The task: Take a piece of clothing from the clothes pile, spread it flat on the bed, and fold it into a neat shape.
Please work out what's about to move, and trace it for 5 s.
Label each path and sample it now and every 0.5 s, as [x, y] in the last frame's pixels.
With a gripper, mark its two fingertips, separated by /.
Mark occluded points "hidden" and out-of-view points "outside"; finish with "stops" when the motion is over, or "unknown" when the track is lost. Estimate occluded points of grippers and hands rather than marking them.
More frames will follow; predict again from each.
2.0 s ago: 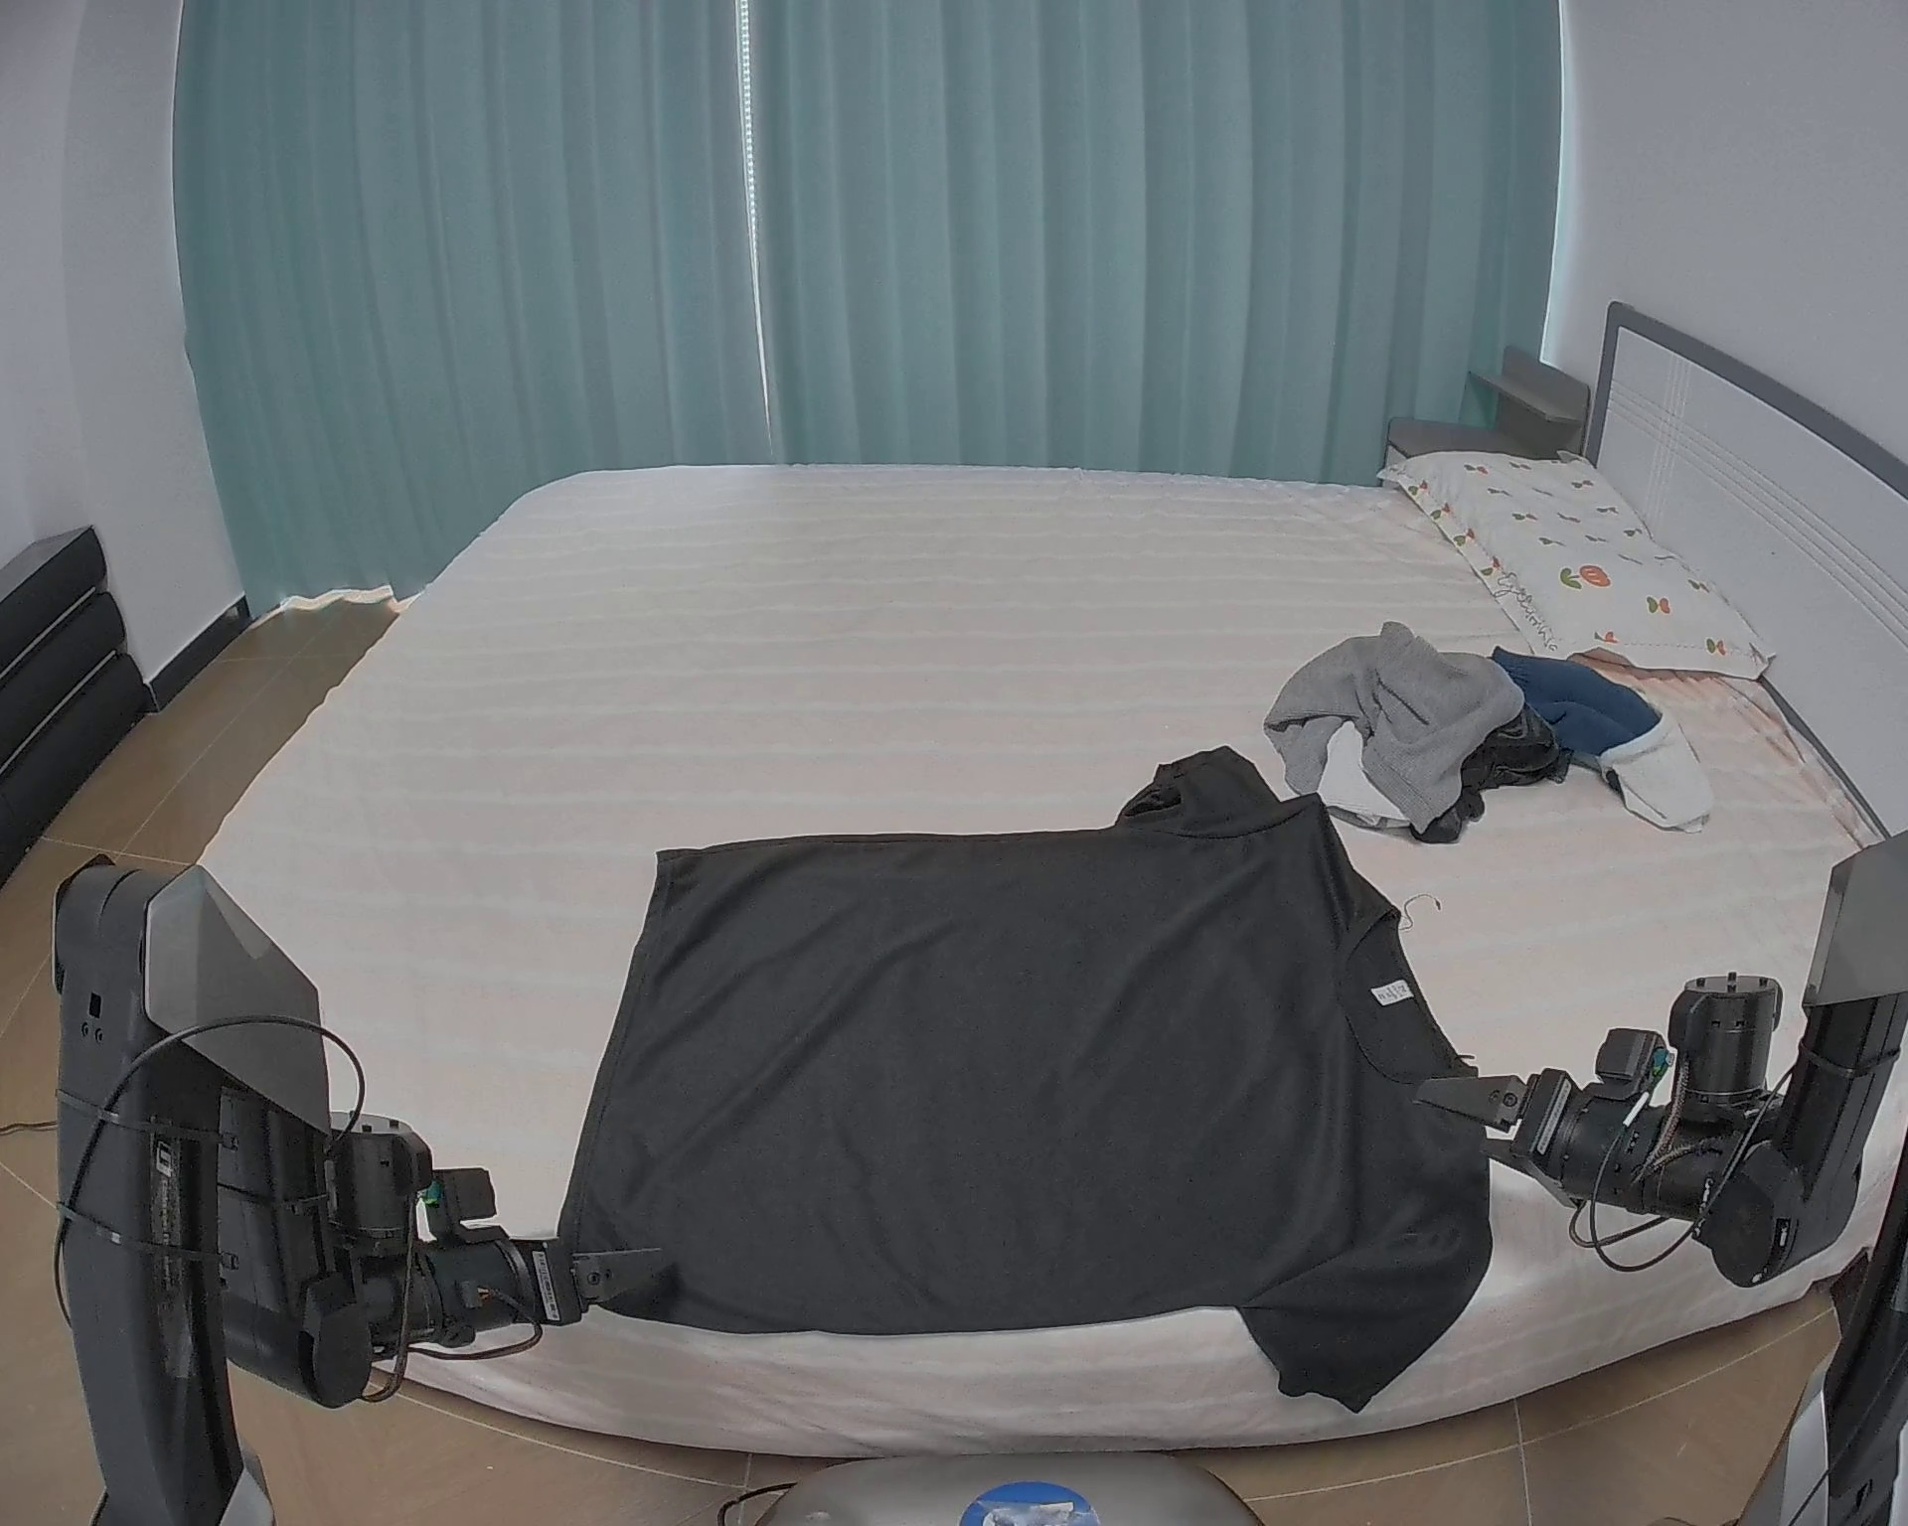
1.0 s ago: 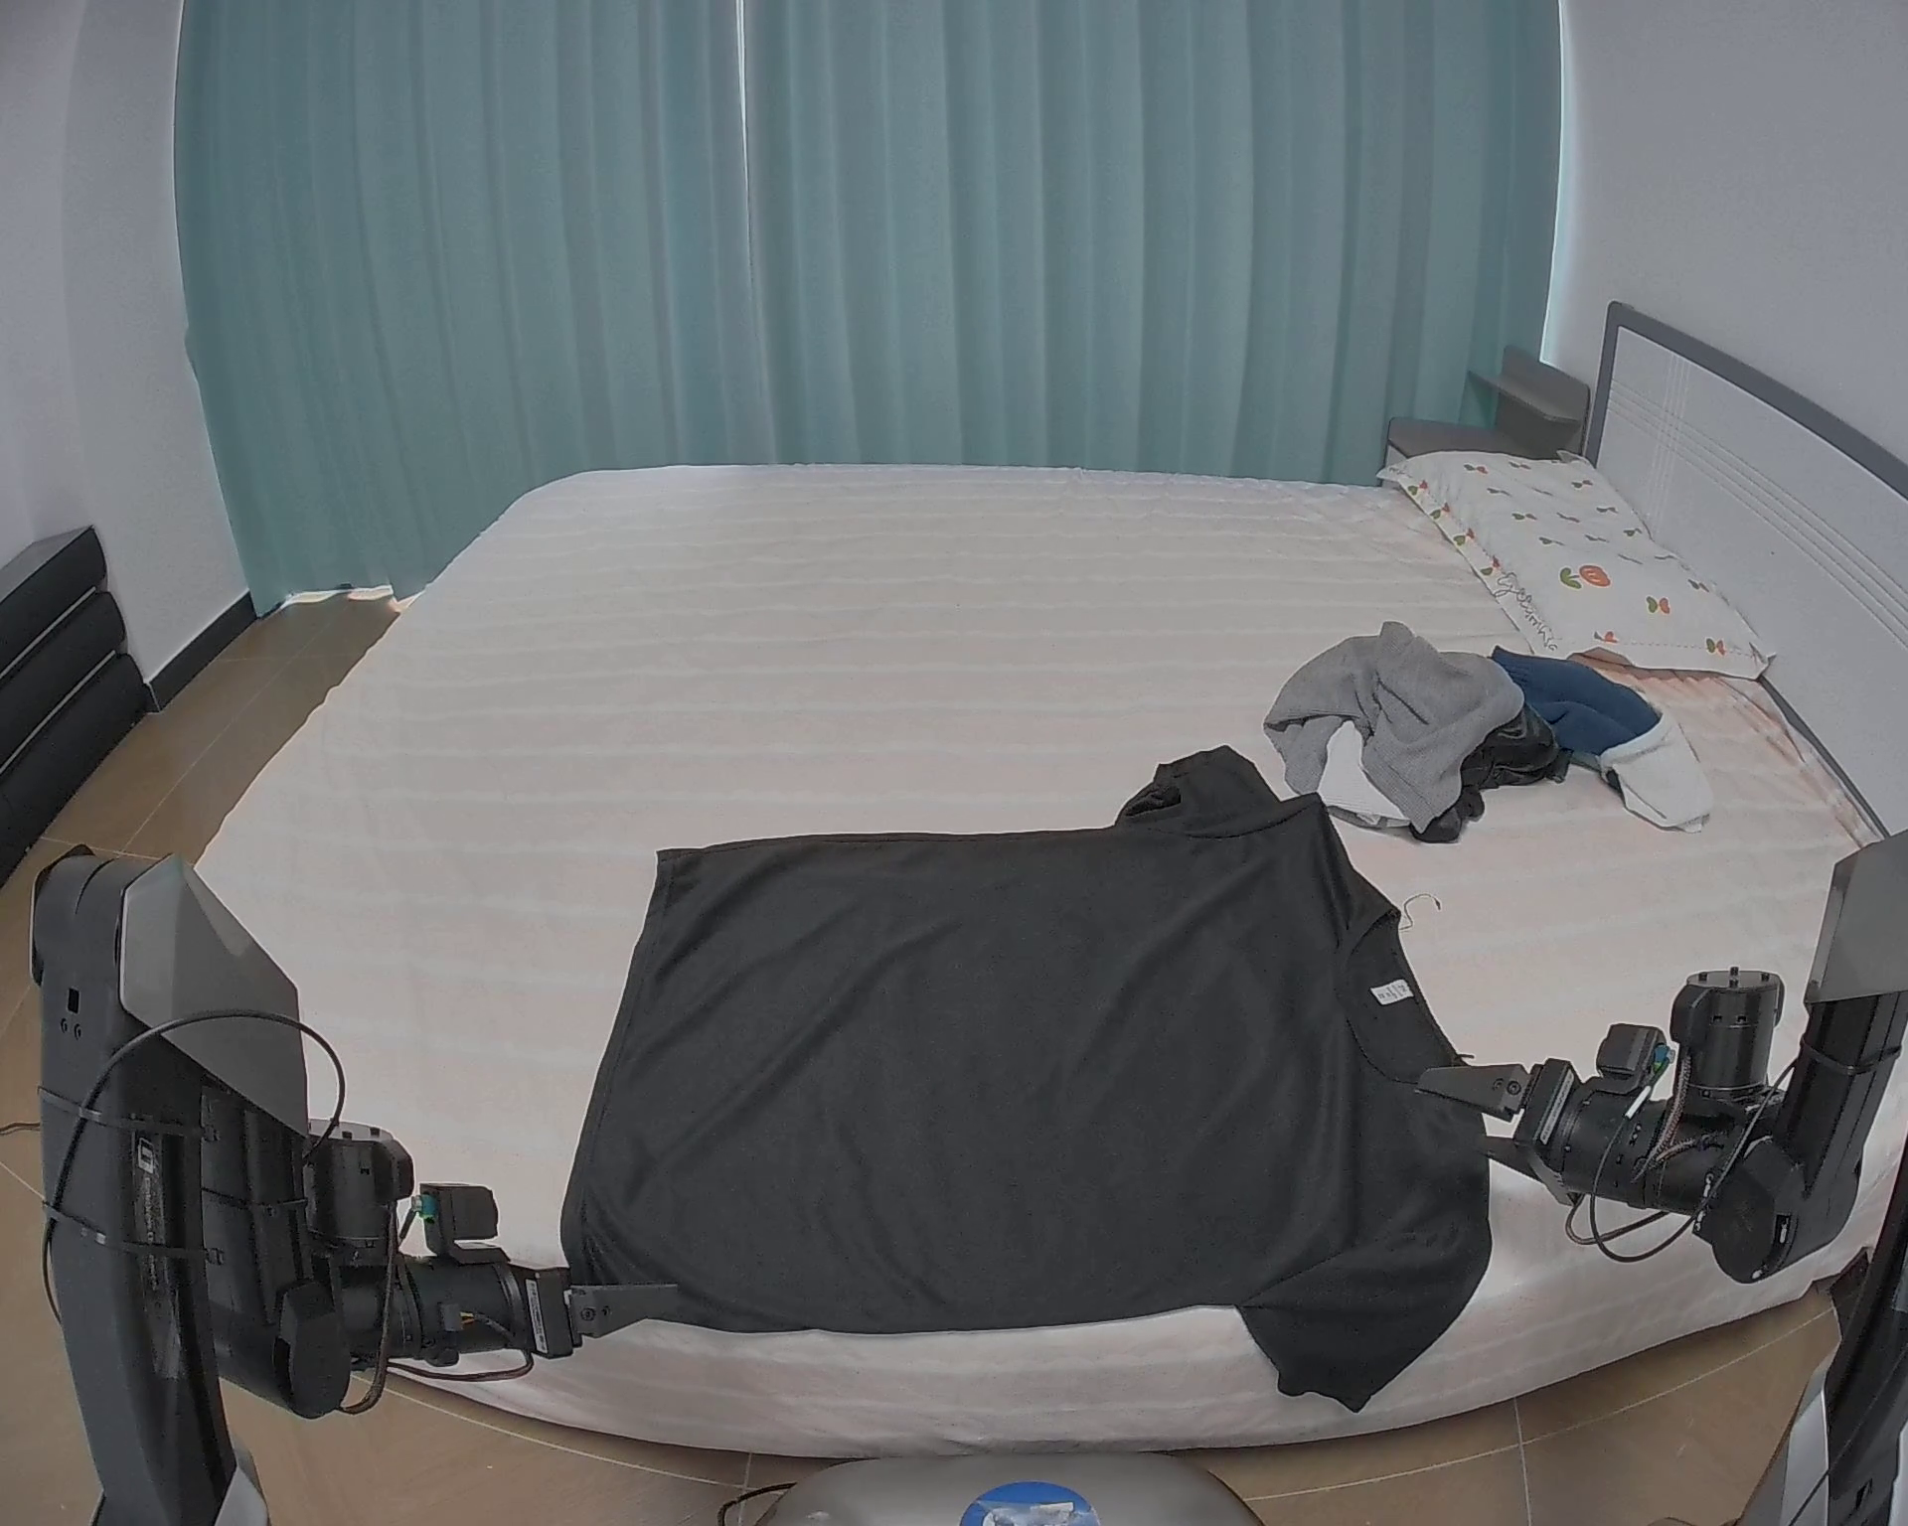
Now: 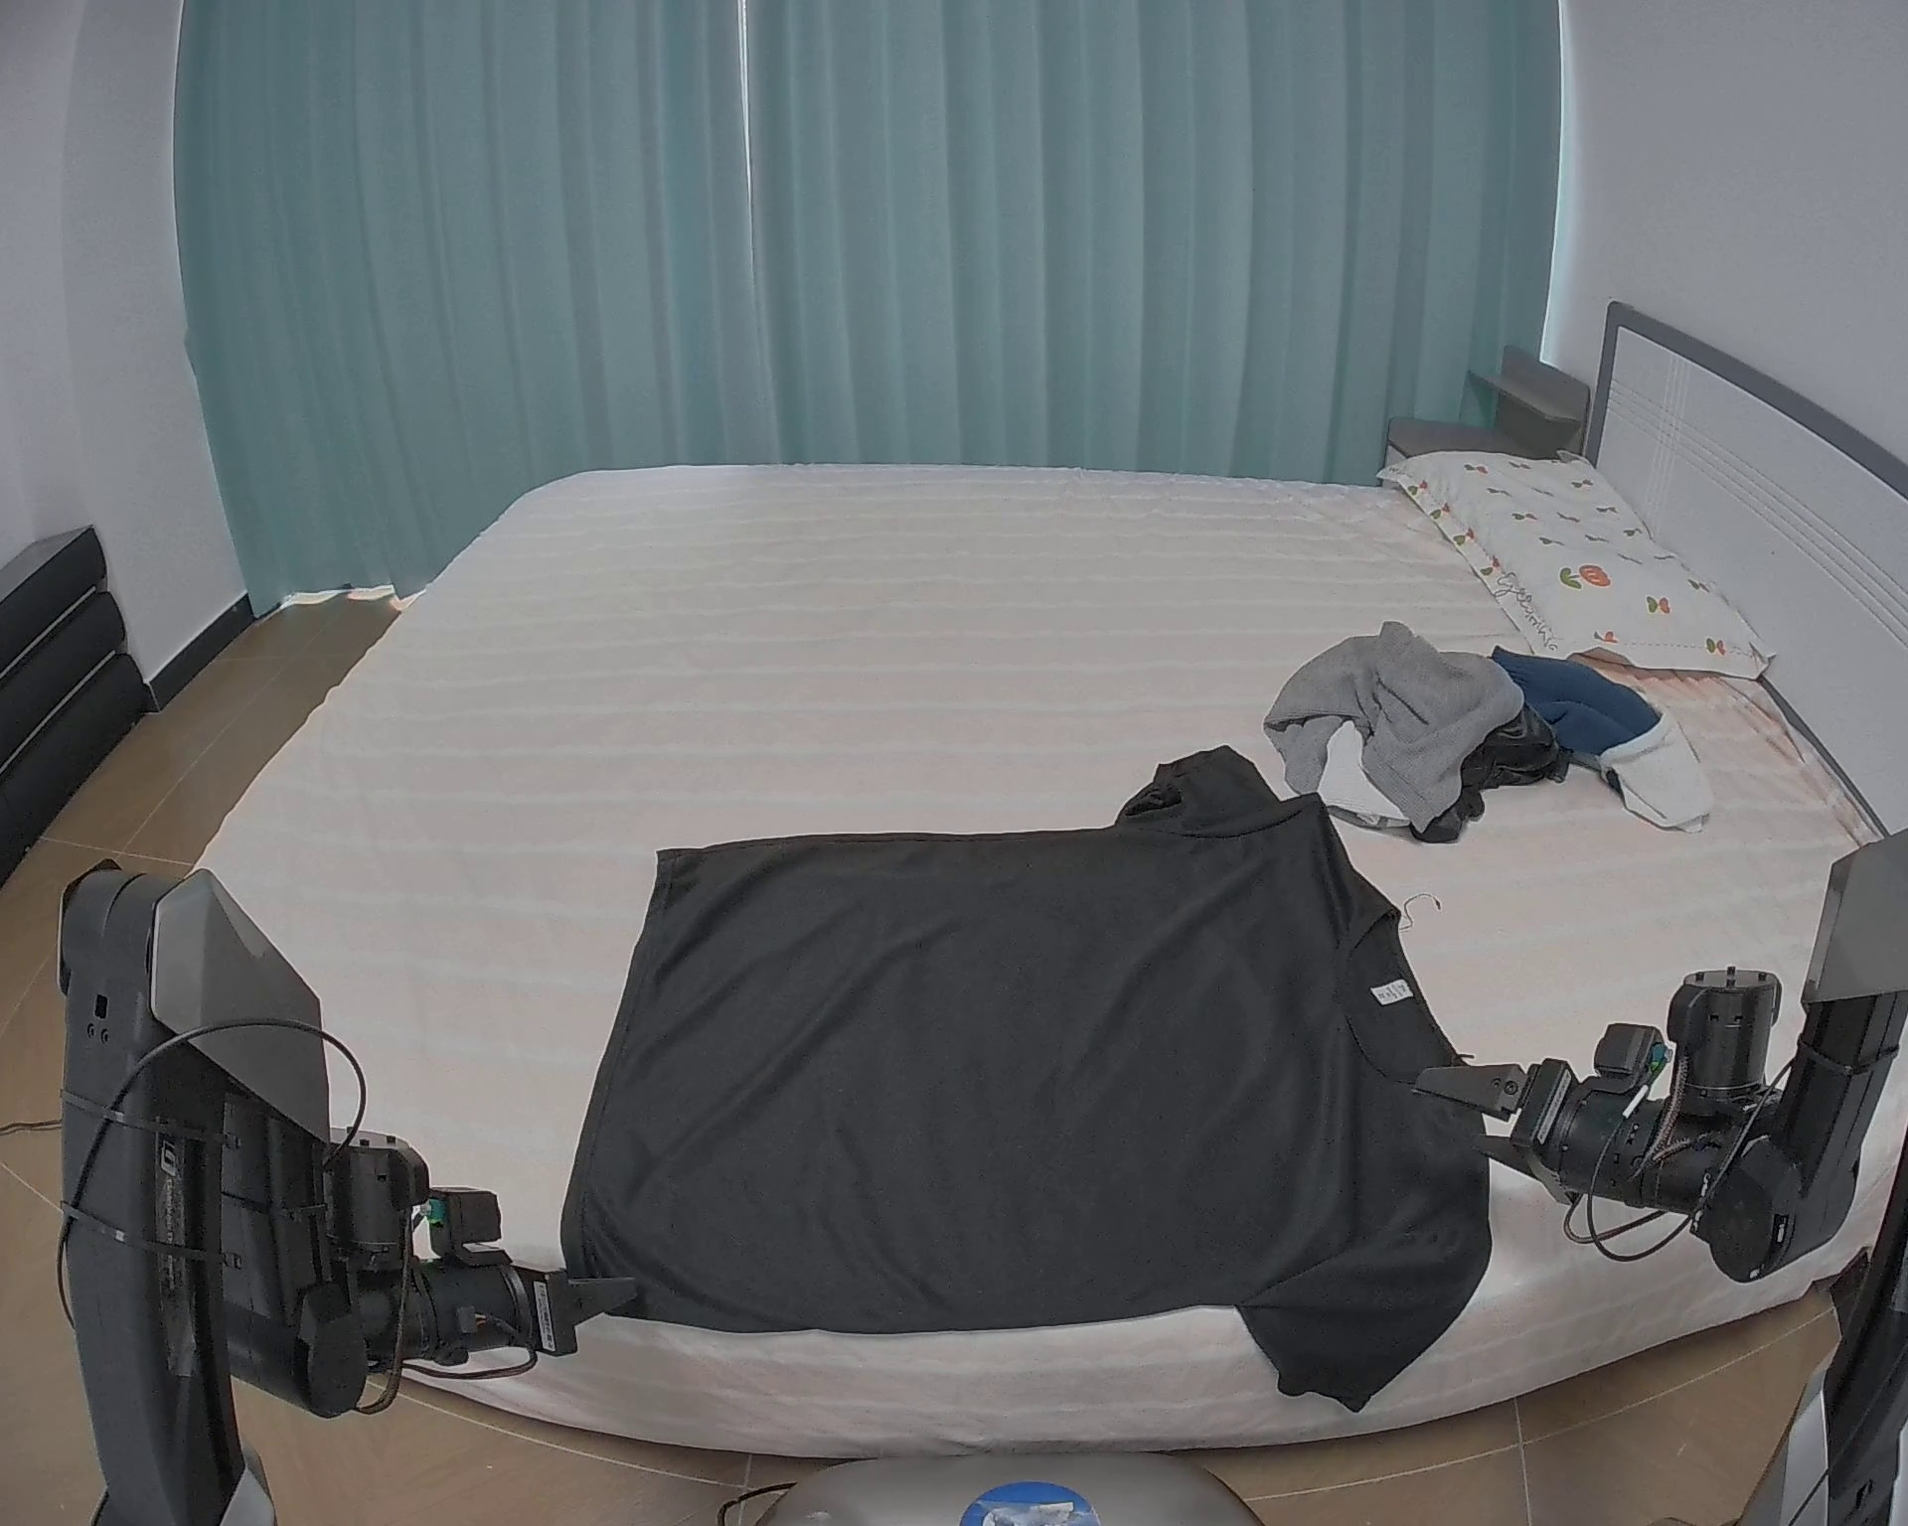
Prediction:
robot's left gripper: [587, 1282]/[618, 1288] [581, 1298]/[587, 1299] [575, 1277]/[580, 1277] [570, 1252]/[575, 1252] [569, 1217]/[573, 1215] [572, 1217]/[577, 1216] [572, 1217]/[577, 1215] [572, 1216]/[577, 1214] [571, 1215]/[576, 1213] [553, 1211]/[558, 1210] [532, 1241]/[538, 1242]
robot's right gripper: [1428, 1063]/[1482, 1125] [1434, 1079]/[1493, 1136] [1443, 1139]/[1511, 1188] [1462, 1126]/[1472, 1133] [1456, 1041]/[1460, 1044] [1447, 1031]/[1508, 1083] [1422, 1150]/[1493, 1172] [1382, 1196]/[1457, 1213] [1438, 1207]/[1442, 1208] [1473, 1234]/[1476, 1235] [1485, 1299]/[1489, 1300]

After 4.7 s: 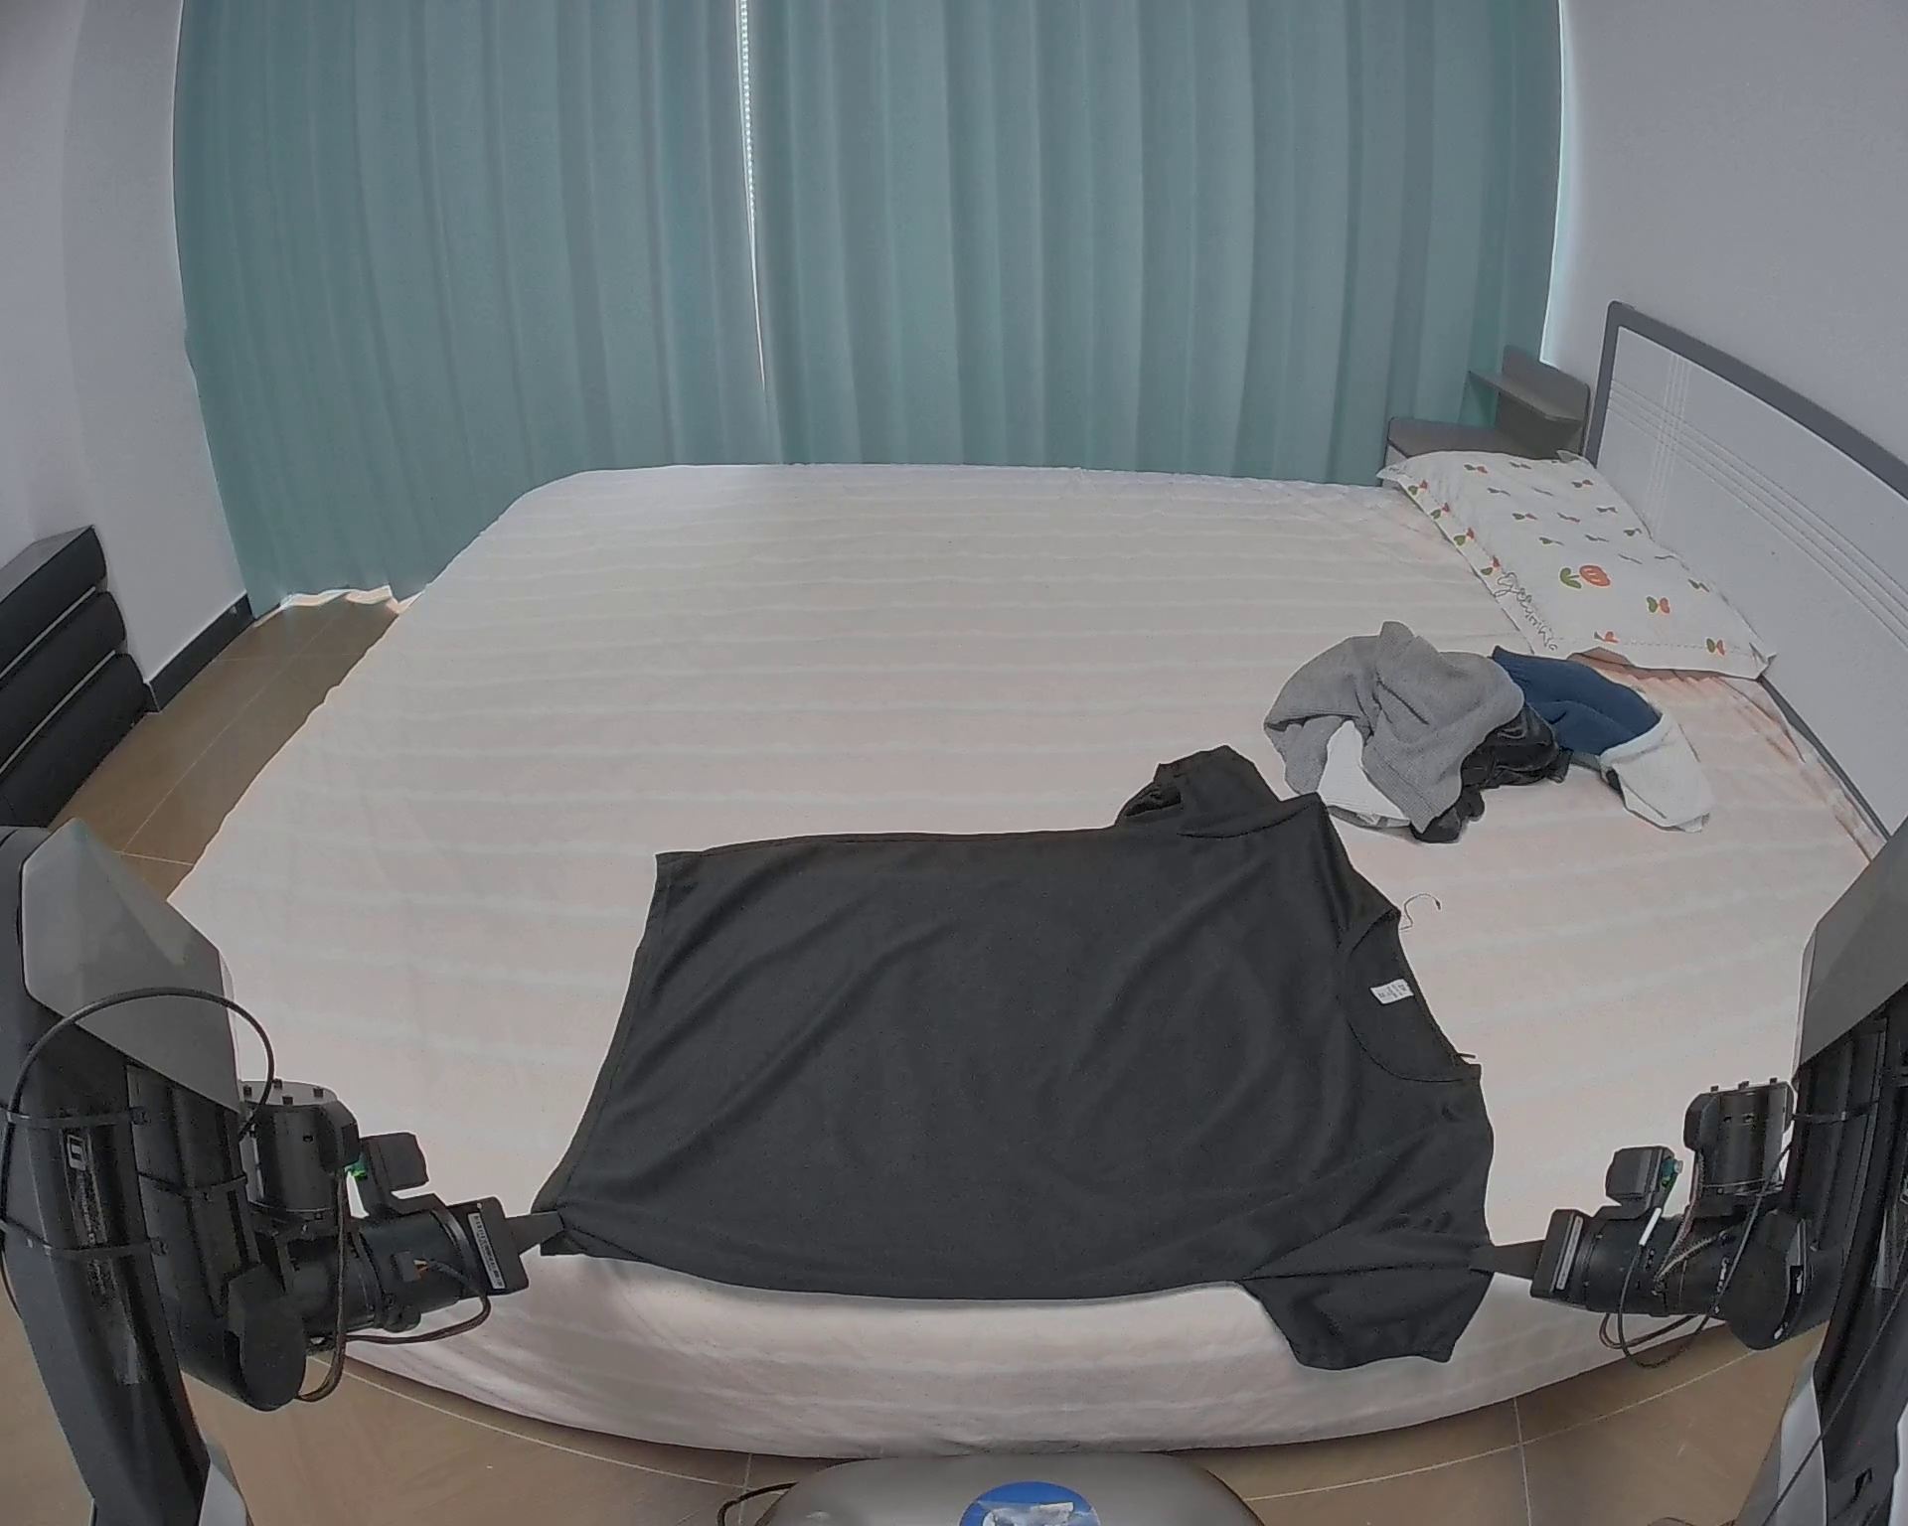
black T-shirt: [1049, 1064] [1049, 1077] [1050, 1101] [1052, 1134] [1052, 1136] [1050, 1091] [1047, 1077] [1045, 1073] stops
robot's left gripper: [547, 1224]/[553, 1223] [531, 1254]/[537, 1255] [528, 1344]/[534, 1345] [512, 1385]/[518, 1387] [504, 1352]/[510, 1354] [525, 1181]/[531, 1178] [536, 1164]/[542, 1161] [532, 1164]/[537, 1161] [551, 1124]/[556, 1120] [573, 1108]/[578, 1104] [588, 1107]/[593, 1103]
robot's right gripper: [1479, 1258]/[1482, 1259] [1493, 1293]/[1497, 1293] [1512, 1324]/[1517, 1324] [1524, 1361]/[1529, 1361] [1537, 1318]/[1541, 1317] [1526, 1179]/[1530, 1180] [1516, 1097]/[1520, 1098] [1514, 1087]/[1518, 1089] [1492, 1041]/[1496, 1043] [1469, 1025]/[1472, 1027] [1448, 1051]/[1451, 1053]

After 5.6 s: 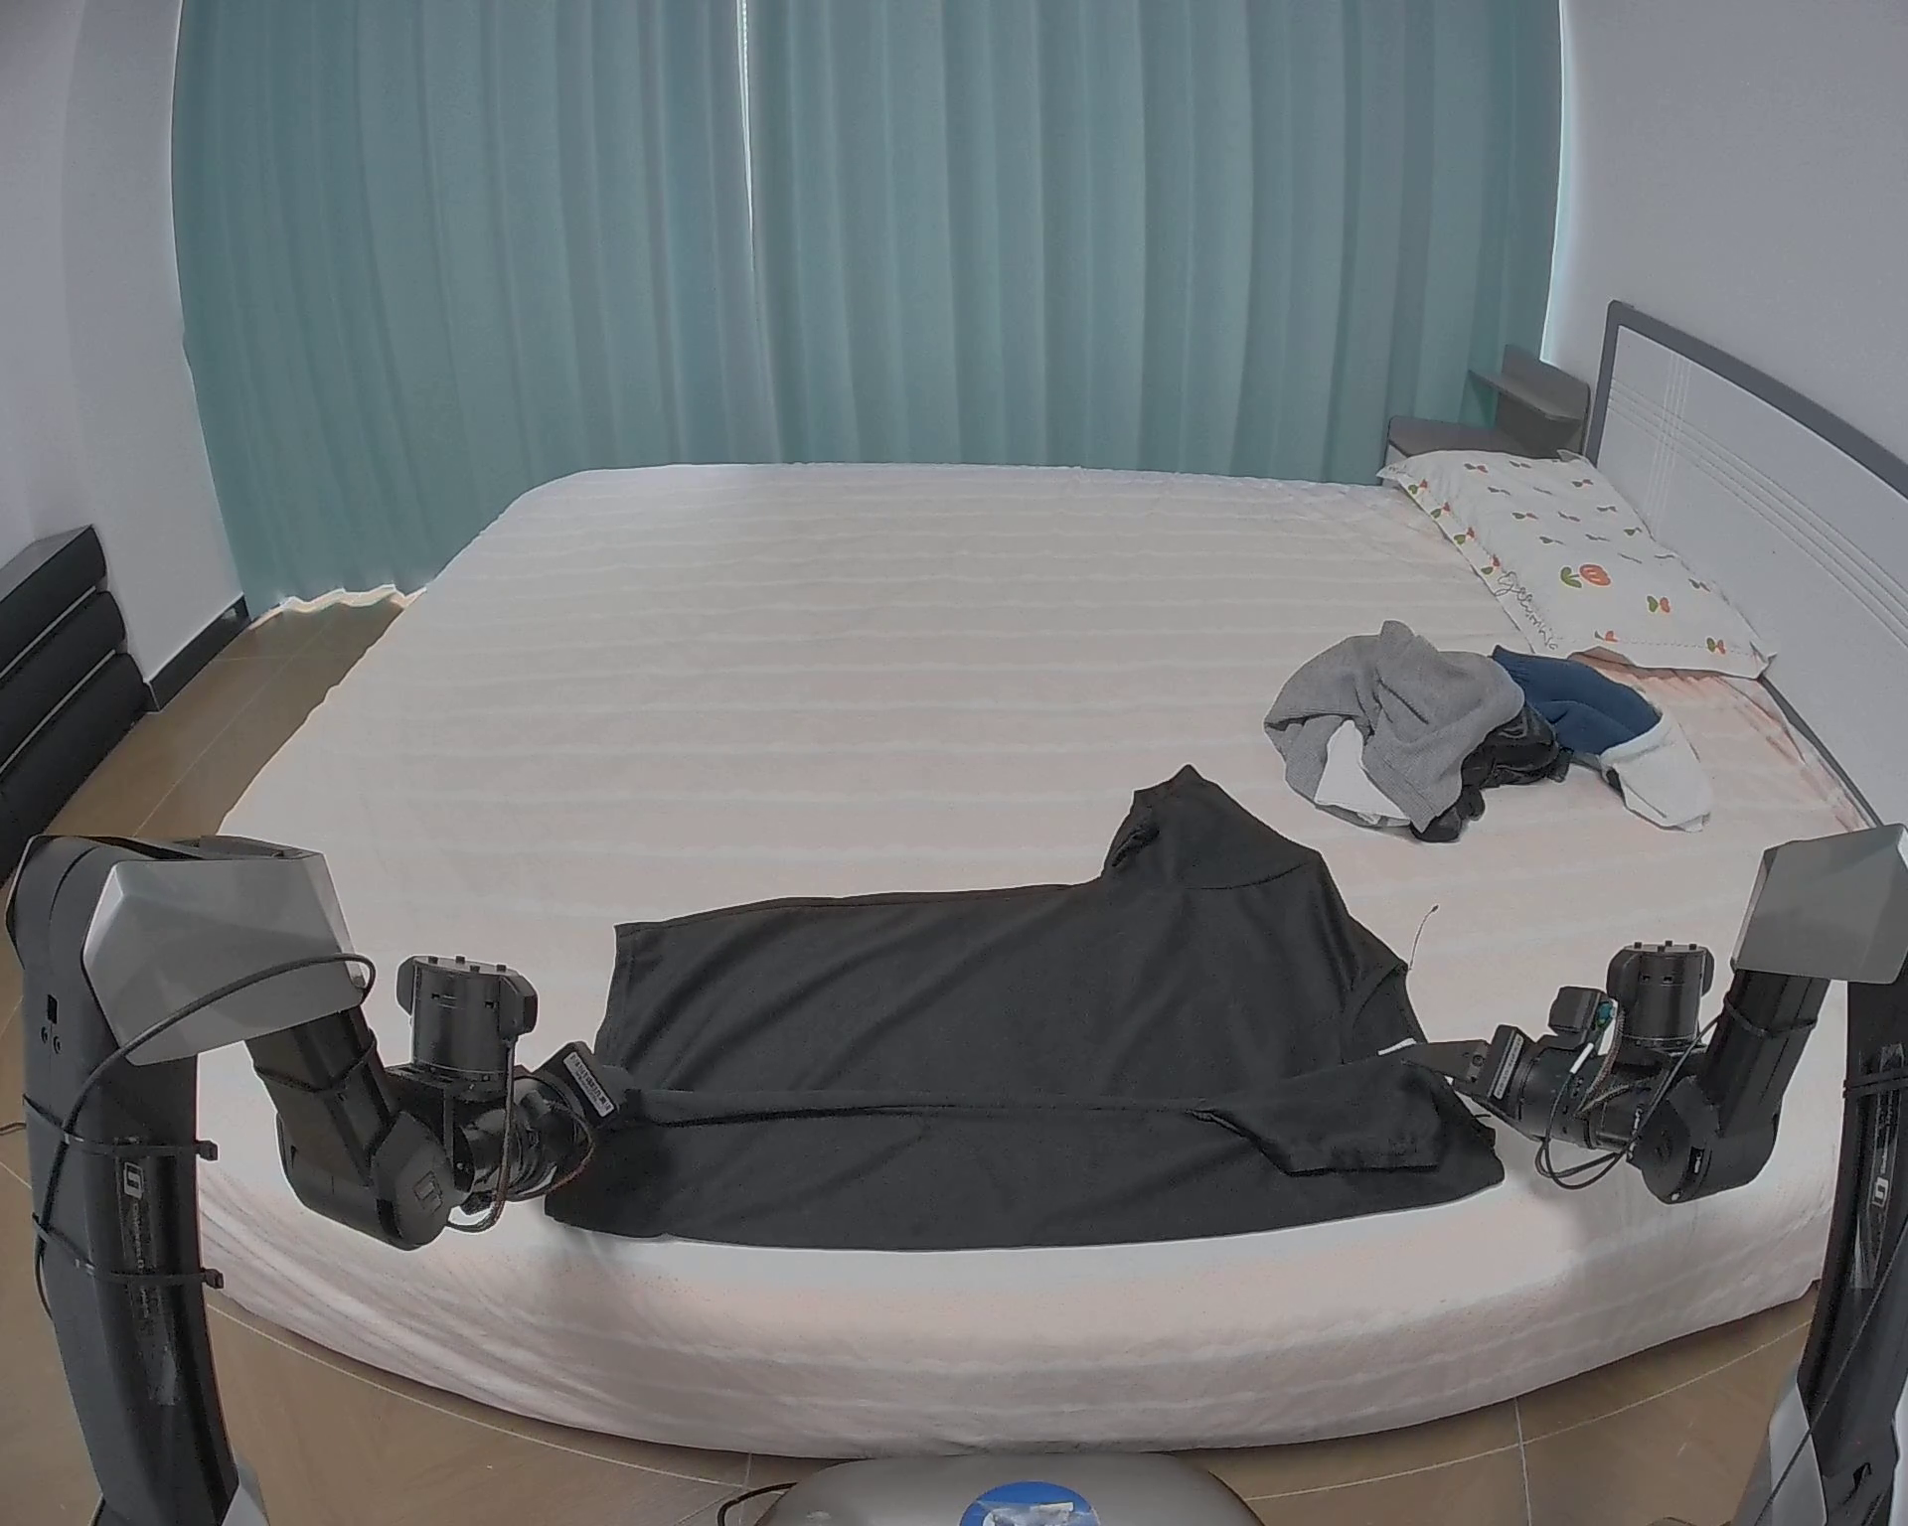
black T-shirt: [1043, 1061] [1043, 1061] [1043, 1090] [1045, 1111] stops
robot's left gripper: [571, 1126]/[633, 1076] [552, 1117]/[629, 1027] [553, 1119]/[623, 1018] [629, 1192]/[721, 1102] [662, 1185]/[764, 1107] [642, 1149]/[740, 1066] [592, 1104]/[665, 1001] [578, 1101]/[642, 993] [577, 1118]/[643, 1010] [577, 1108]/[643, 999] [571, 972]/[642, 874]
robot's right gripper: [1412, 1037]/[1464, 1074] [1438, 974]/[1487, 1035] [1449, 961]/[1492, 1032] [1442, 963]/[1486, 1033] [1439, 964]/[1483, 1034] [1433, 967]/[1478, 1037] [1321, 972]/[1389, 1037] [1302, 1054]/[1376, 1129] [1350, 1133]/[1414, 1223] [1359, 1082]/[1424, 1167] [1356, 933]/[1420, 1018]

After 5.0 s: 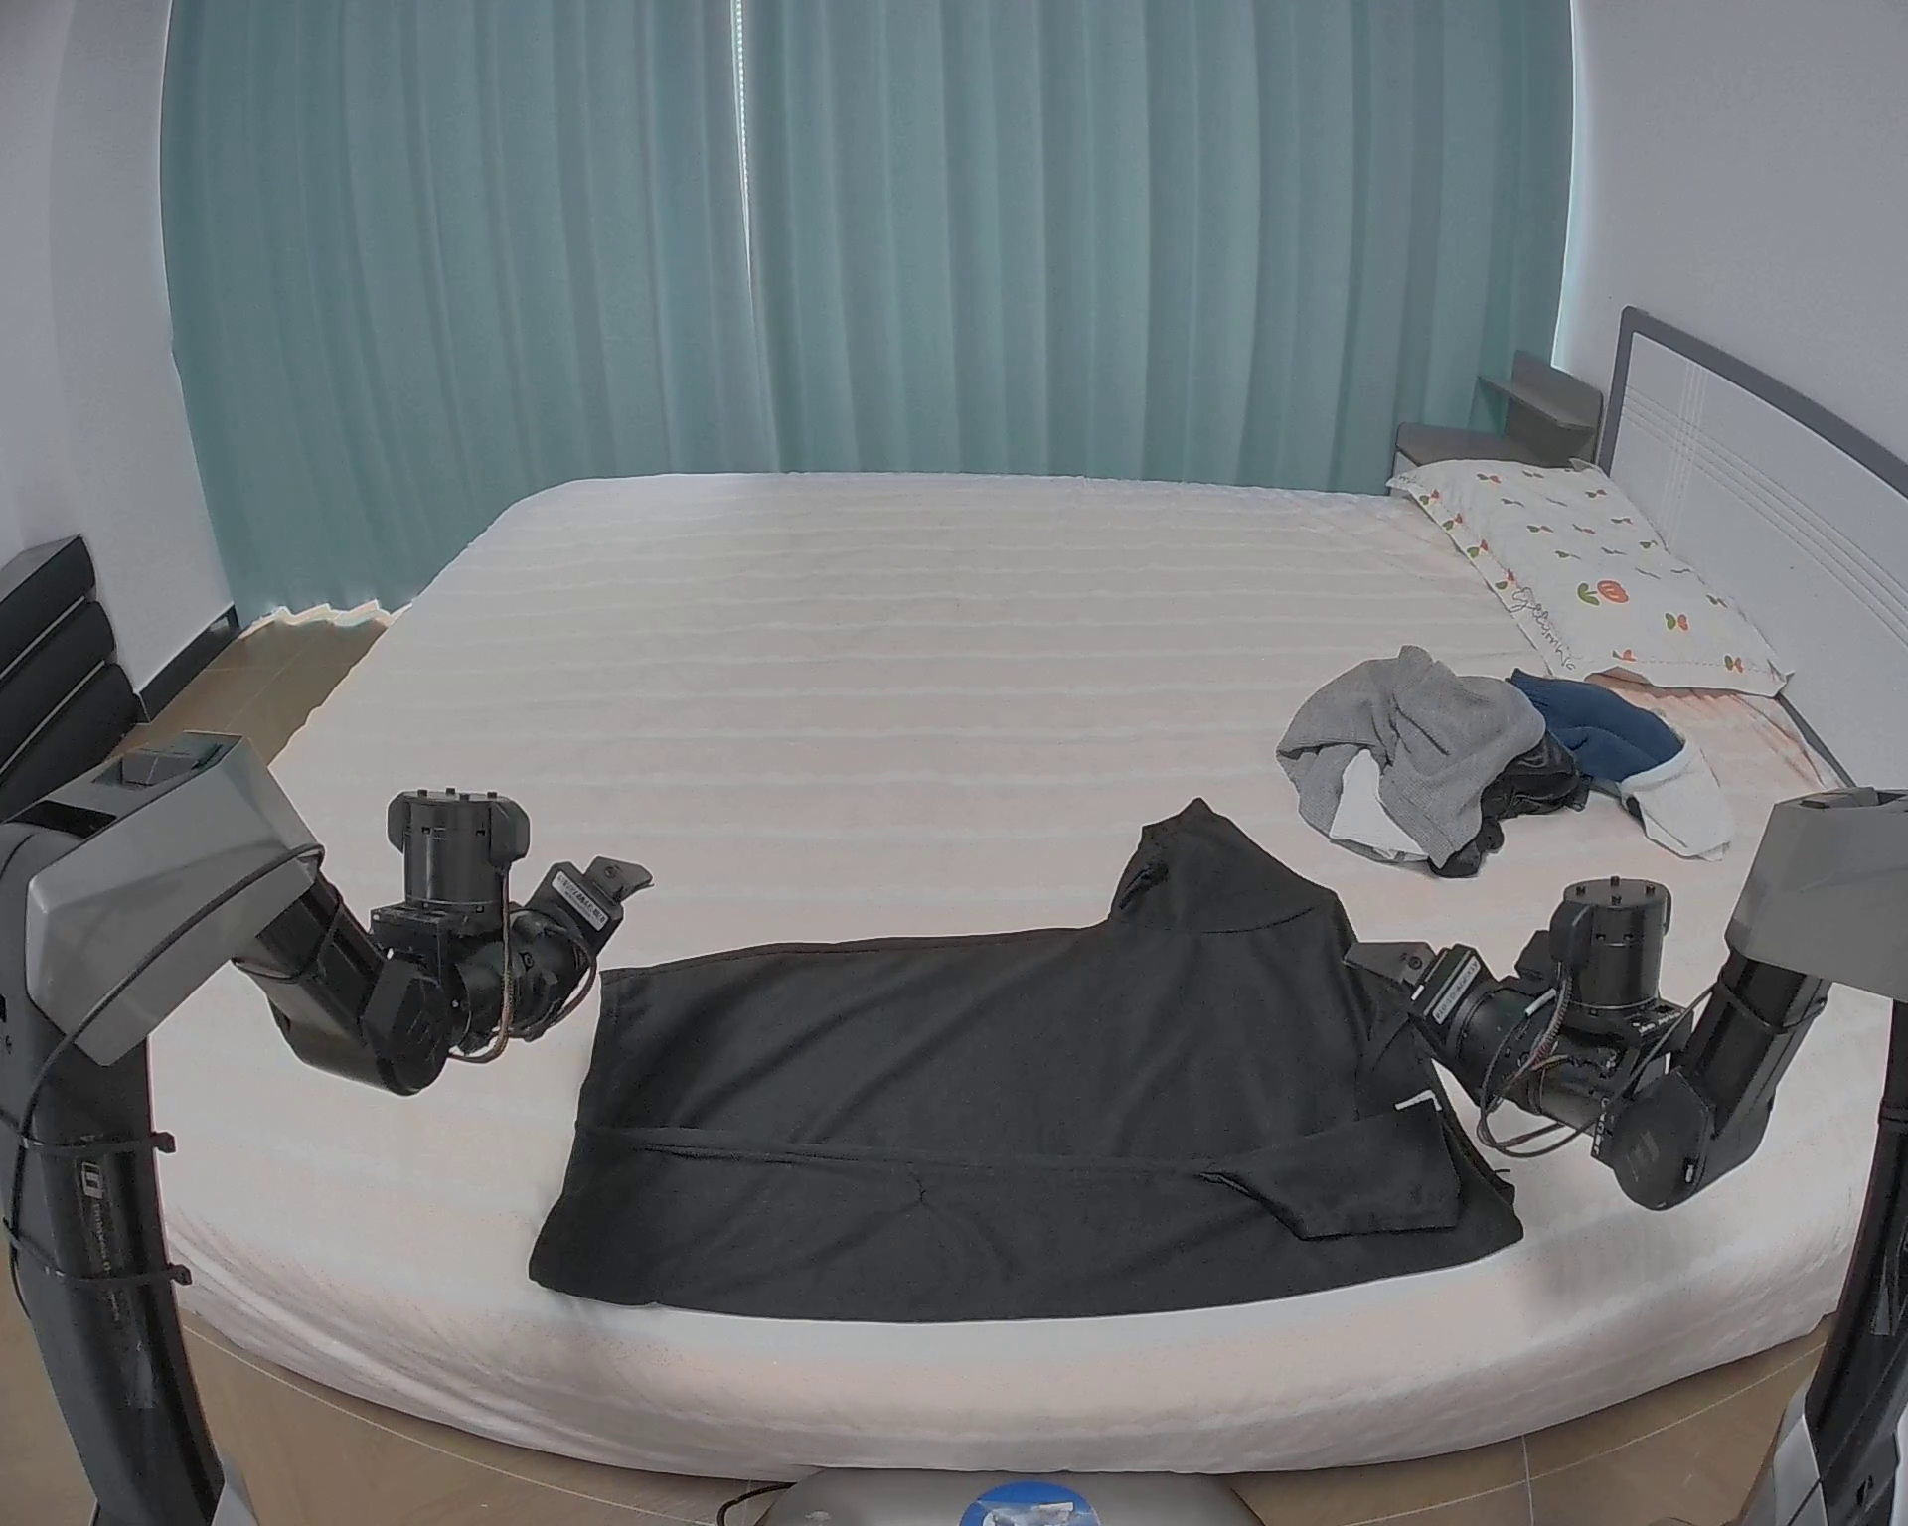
robot's left gripper: [571, 972]/[642, 874] [591, 962]/[668, 881] [590, 994]/[670, 918] [628, 956]/[633, 951] [610, 940]/[615, 935] [606, 935]/[610, 931] [602, 937]/[606, 932] [601, 938]/[606, 933] [602, 916]/[606, 911] [575, 891]/[578, 886] [571, 901]/[575, 896]
robot's right gripper: [1356, 933]/[1420, 1018] [1359, 927]/[1403, 1024] [1345, 975]/[1391, 1069] [1346, 973]/[1394, 1064] [1321, 903]/[1396, 964] [1293, 833]/[1375, 879] [1280, 841]/[1361, 886] [1319, 873]/[1324, 876] [1347, 843]/[1352, 847] [1375, 812]/[1379, 816] [1386, 830]/[1389, 835]

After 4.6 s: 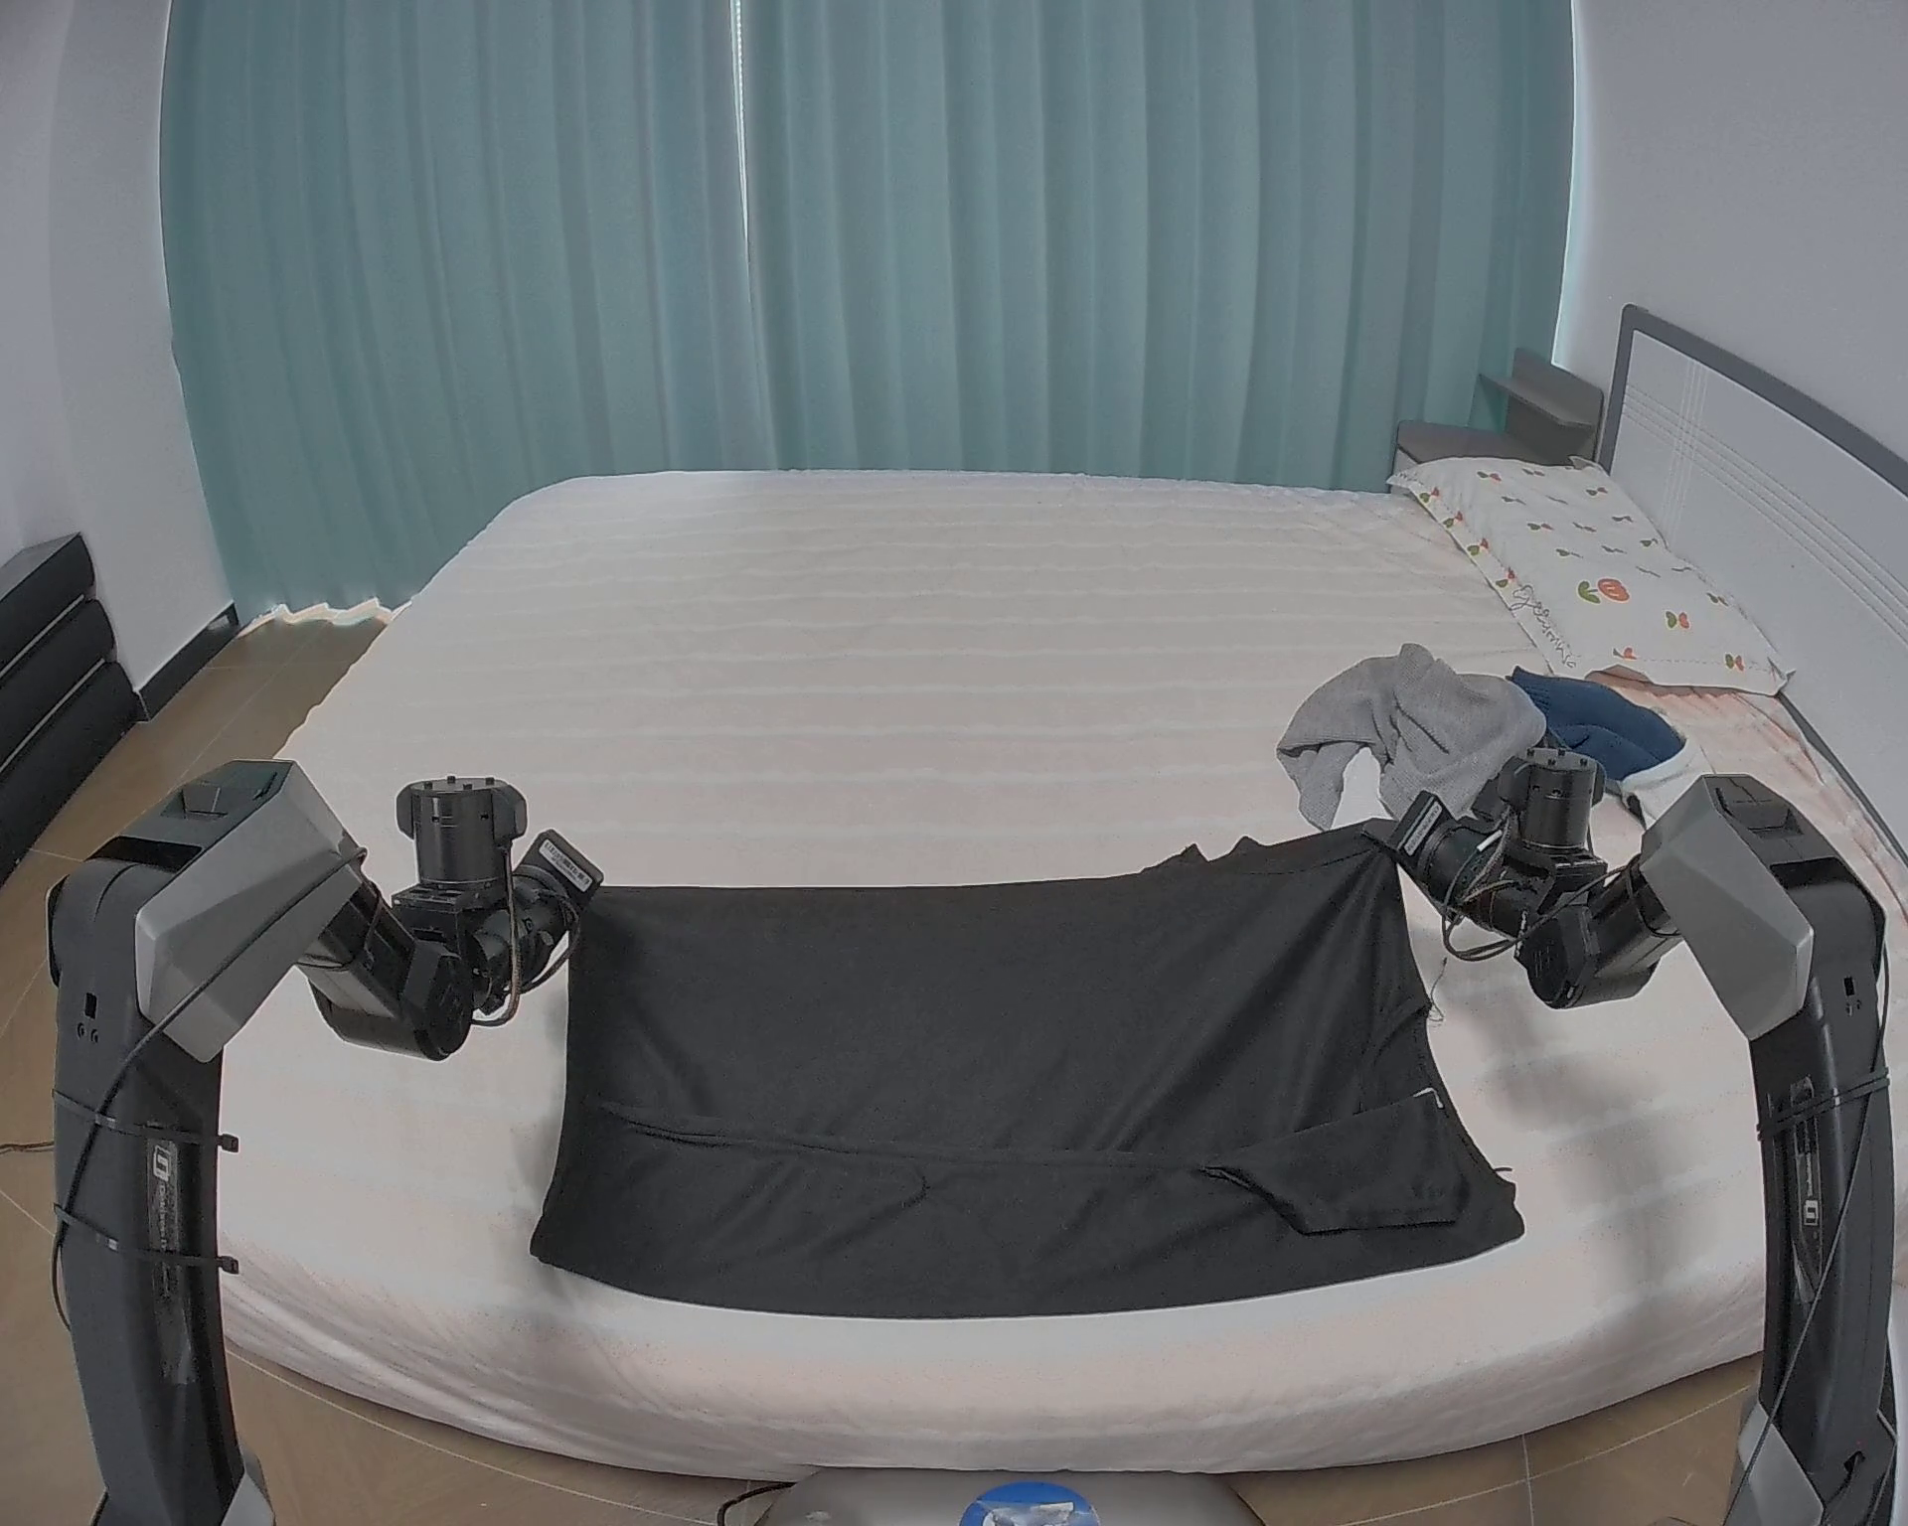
black T-shirt: [1029, 1085] [1028, 1089] [1026, 1084] [1026, 1097] [1028, 1093] [1024, 1100] [1022, 1131] [1029, 1154] stops
robot's left gripper: [568, 889]/[571, 884] [572, 903]/[575, 898] [556, 861]/[560, 856] [565, 907]/[568, 902] [561, 908]/[565, 903] [564, 901]/[568, 896] [558, 963]/[562, 959] [567, 1066]/[572, 1064] [536, 1107]/[605, 1068] [503, 1060]/[587, 991] [555, 1028]/[636, 952]
robot's right gripper: [1375, 818]/[1379, 822] [1391, 833]/[1394, 838] [1398, 828]/[1401, 832] [1395, 854]/[1397, 858] [1420, 840]/[1422, 843] [1402, 872]/[1405, 875] [1436, 941]/[1439, 944] [1437, 1060]/[1441, 1062] [1419, 1077]/[1453, 1094] [1437, 986]/[1490, 1040] [1406, 975]/[1463, 1042]

